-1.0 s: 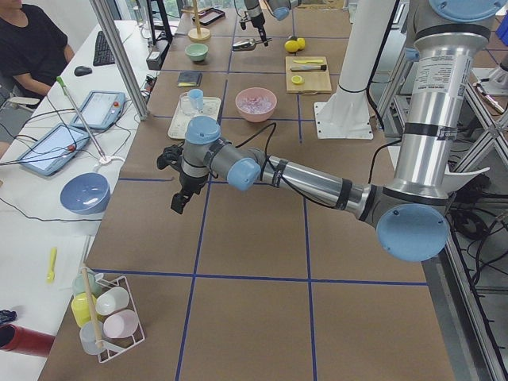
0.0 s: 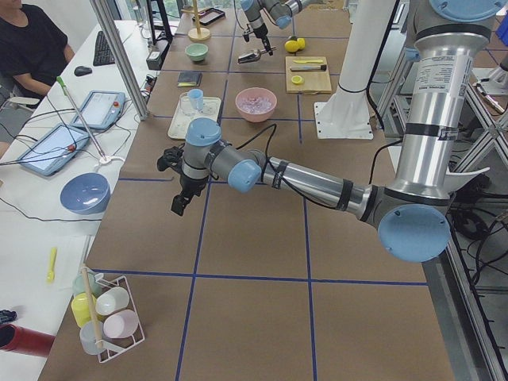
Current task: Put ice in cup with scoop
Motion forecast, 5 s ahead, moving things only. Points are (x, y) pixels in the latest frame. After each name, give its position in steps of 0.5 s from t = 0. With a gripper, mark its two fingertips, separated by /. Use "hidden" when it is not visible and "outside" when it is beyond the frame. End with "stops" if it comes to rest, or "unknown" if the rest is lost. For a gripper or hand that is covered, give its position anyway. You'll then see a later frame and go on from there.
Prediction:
robot's left gripper: (180, 214)/(196, 196) (180, 214)/(196, 196) (184, 220)/(200, 202) (187, 225)/(202, 205) (196, 254)/(209, 229) (206, 272)/(218, 245) stops
robot's right gripper: (272, 57)/(272, 55) (270, 55)/(269, 51) (257, 38)/(257, 30) (250, 17)/(249, 10) (249, 9)/(249, 4) (246, 7)/(246, 3) (249, 7)/(249, 2) (251, 4)/outside (255, 3)/outside stops

